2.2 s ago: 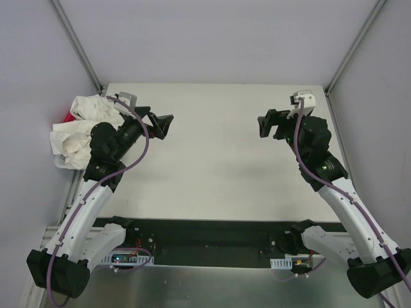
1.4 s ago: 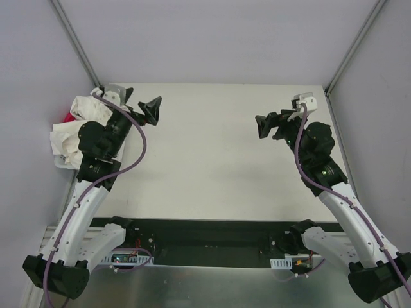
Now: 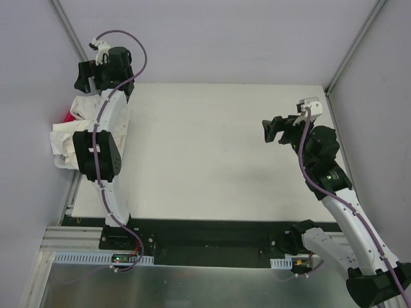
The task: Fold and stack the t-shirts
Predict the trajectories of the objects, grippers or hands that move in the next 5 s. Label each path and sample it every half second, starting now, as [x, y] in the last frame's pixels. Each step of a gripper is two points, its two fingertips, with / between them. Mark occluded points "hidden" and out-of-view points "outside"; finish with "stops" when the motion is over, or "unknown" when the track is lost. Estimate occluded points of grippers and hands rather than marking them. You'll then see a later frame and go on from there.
white t-shirt with red Coca-Cola print: [95, 112] [95, 112] [96, 114] [96, 115] [103, 105] [131, 94] [173, 89] [215, 147] [222, 164] stops
white t-shirt with black print: [86, 139] [86, 139] [87, 138] [88, 135] [97, 121] [126, 109] [168, 103] [224, 169] [236, 188] stops
robot's left gripper: [73, 84]/[93, 80] [76, 111]/[92, 104] [73, 131]/[88, 119] [87, 128]/[88, 128] [92, 89]/[93, 88] [102, 44]/[104, 44] [180, 50]/[181, 50] [199, 81]/[196, 95] [196, 100]/[200, 109] [190, 119]/[199, 125] [188, 114]/[197, 123]
robot's right gripper: [264, 121]/[288, 116] [261, 122]/[284, 117] [261, 122]/[284, 118] [262, 122]/[285, 118] [259, 123]/[281, 119] [257, 124]/[279, 120] [257, 124]/[279, 121] [255, 125]/[276, 121] [246, 131]/[265, 128] [216, 158]/[231, 157] [207, 169]/[220, 171]

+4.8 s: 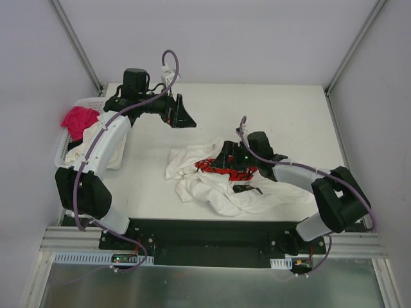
white t-shirt with red Coca-Cola print: [222, 164] [224, 153] [232, 134] [258, 111] [273, 131] stops
white t-shirt with black print: [236, 188] [235, 187] [234, 184] [234, 184] [234, 184] [234, 184] [234, 183] [219, 176] [177, 158] [134, 139] [105, 128]
robot's left gripper: [188, 115]/[197, 123] [187, 112]/[196, 122] [186, 113]/[196, 122] [188, 116]/[197, 124] [196, 130]/[203, 140] [198, 170]/[208, 178] [202, 181]/[214, 189] [207, 184]/[208, 185] [191, 133]/[192, 134] [121, 104]/[123, 103] [77, 102]/[79, 101]
robot's right gripper: [211, 165]/[224, 167] [208, 170]/[208, 170] [221, 125]/[221, 125] [270, 73]/[270, 73] [261, 95]/[266, 100] [258, 93]/[264, 99] [262, 92]/[266, 98] [268, 94]/[271, 100] [269, 95]/[273, 101] [269, 96]/[272, 102] [268, 99]/[271, 105]

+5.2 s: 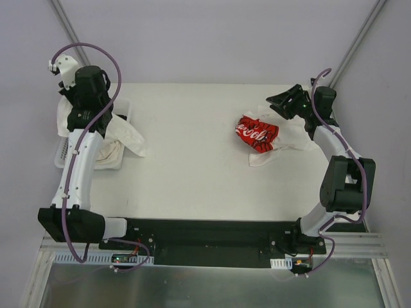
white t-shirt with red Coca-Cola print: [275, 133] [275, 133] [275, 133] [275, 133] [275, 133] [275, 133] [275, 133] [275, 133] [271, 131] [261, 127] [257, 125]
white t-shirt with black print: [96, 126] [91, 133] stops
robot's left gripper: [70, 97]/[71, 97] [58, 118]/[78, 103] [121, 85]/[145, 80] [169, 113]/[187, 117] [182, 119]/[198, 126] [182, 115]/[197, 123] [183, 115]/[198, 123] [183, 116]/[198, 124] [183, 118]/[198, 127] [184, 119]/[199, 127] [188, 123]/[202, 129]
robot's right gripper: [268, 99]/[271, 105] [268, 99]/[271, 105] [267, 100]/[271, 106] [267, 121]/[272, 126] [258, 156]/[265, 161] [251, 163]/[258, 168] [248, 156]/[255, 162] [250, 155]/[253, 158] [254, 158]/[254, 158] [240, 119]/[240, 119] [260, 96]/[260, 96]

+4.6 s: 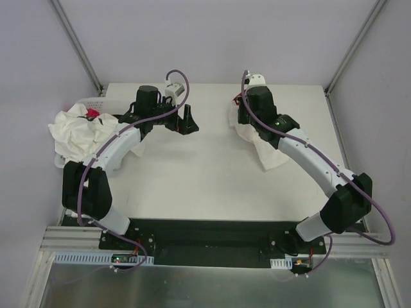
white t-shirt with red Coca-Cola print: [261, 130] [256, 123] [254, 116] [252, 106] [254, 101] [251, 110] [253, 110] [252, 110] [252, 110] [221, 105] [215, 101]
robot's left gripper: [184, 121]/[199, 128] [190, 126]/[204, 132] [197, 132]/[211, 138] [202, 132]/[216, 139] [203, 131]/[216, 139] [210, 132]/[222, 141] [219, 141]/[232, 149] [228, 139]/[229, 140] [224, 129]/[224, 129] [186, 67]/[187, 68] [169, 66]/[170, 67]
robot's right gripper: [241, 111]/[241, 111] [271, 87]/[271, 87] [265, 34]/[265, 34] outside [274, 3]/[274, 3] [263, 10]/[263, 10] [268, 7]/[268, 7] [273, 11]/[273, 11] [276, 13]/[276, 13] [278, 26]/[278, 26] [290, 32]/[290, 32]

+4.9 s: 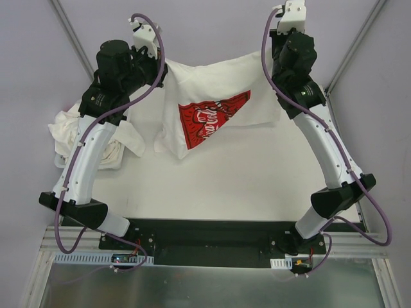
white t-shirt with red Coca-Cola print: [214, 101] [222, 101] [219, 98] [216, 97] [211, 109] [210, 118] [214, 81] [210, 77] [217, 119] [217, 115] [211, 77]
robot's left gripper: [169, 66]/[170, 67] [166, 63]/[167, 64] [157, 50]/[158, 50] [139, 45]/[140, 46] [111, 41]/[113, 42] [157, 18]/[158, 19] [158, 21]/[160, 21] [142, 42]/[144, 42] [118, 56]/[120, 57] [160, 36]/[161, 37] [160, 28]/[161, 28]
robot's right gripper: [289, 32]/[289, 32] [298, 37]/[298, 37] [301, 36]/[301, 36] [322, 39]/[322, 39] [332, 33]/[332, 33] [286, 24]/[286, 24] [286, 26]/[286, 26] [307, 48]/[307, 48] [330, 53]/[330, 53] [294, 42]/[294, 42] [287, 34]/[287, 34]

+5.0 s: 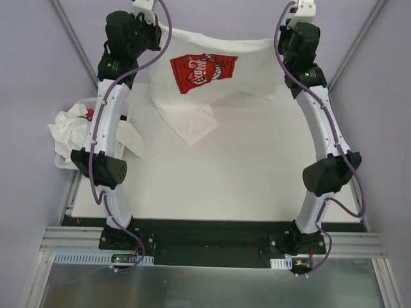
white t-shirt with red Coca-Cola print: [211, 77] [219, 95] [219, 124] [218, 129] [218, 122] [219, 108] [217, 51] [221, 76] [222, 88] [219, 74] [230, 92]
robot's left gripper: [161, 28]/[161, 28] [144, 51]/[145, 51] [86, 65]/[88, 66] [33, 61]/[36, 63] [19, 82]/[22, 83] outside outside [91, 13]/[93, 14] [99, 15]/[101, 16] outside [108, 6]/[136, 20]
robot's right gripper: [287, 33]/[287, 33] [311, 57]/[311, 57] [367, 54]/[367, 54] outside outside outside [306, 2]/[306, 2] [369, 22]/[369, 22] [355, 23]/[355, 23] outside [333, 25]/[349, 25]

